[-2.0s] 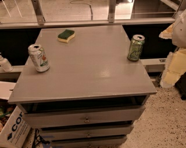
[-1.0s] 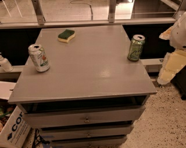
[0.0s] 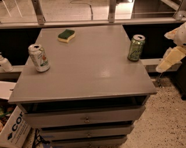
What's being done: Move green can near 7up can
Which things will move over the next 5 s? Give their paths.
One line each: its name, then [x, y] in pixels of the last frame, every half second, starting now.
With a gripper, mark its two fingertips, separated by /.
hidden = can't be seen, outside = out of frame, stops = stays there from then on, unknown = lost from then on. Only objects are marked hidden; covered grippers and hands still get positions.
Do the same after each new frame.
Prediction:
white gripper with yellow fingers: [158, 70]/[165, 36] [155, 69]/[163, 38] [153, 69]/[161, 39] [149, 69]/[155, 40] [143, 69]/[149, 42] [140, 67]/[145, 42] [138, 65]/[143, 42] [137, 63]/[142, 43] [136, 61]/[141, 43] [133, 57]/[138, 43] [130, 54]/[135, 42]

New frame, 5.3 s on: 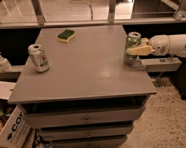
green soda can: [133, 46] [128, 47] [119, 50] [107, 52] [90, 54] [75, 53] [63, 55] [59, 56] [57, 56] stops
white gripper with yellow fingers: [128, 51]/[133, 42] [123, 52]/[128, 43] [114, 55]/[119, 45] [102, 57]/[106, 47] [84, 58]/[88, 49] [69, 58]/[74, 48] [58, 61]/[62, 49] [54, 63]/[57, 51] [53, 63]/[56, 52] stops

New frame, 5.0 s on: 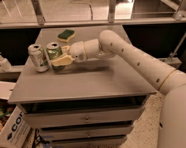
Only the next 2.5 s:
white gripper with yellow fingers: [52, 63]/[54, 51] [51, 63]/[54, 51] [51, 64]/[54, 51] [57, 65]/[60, 48] [63, 66]/[66, 45] [67, 66]/[70, 43]

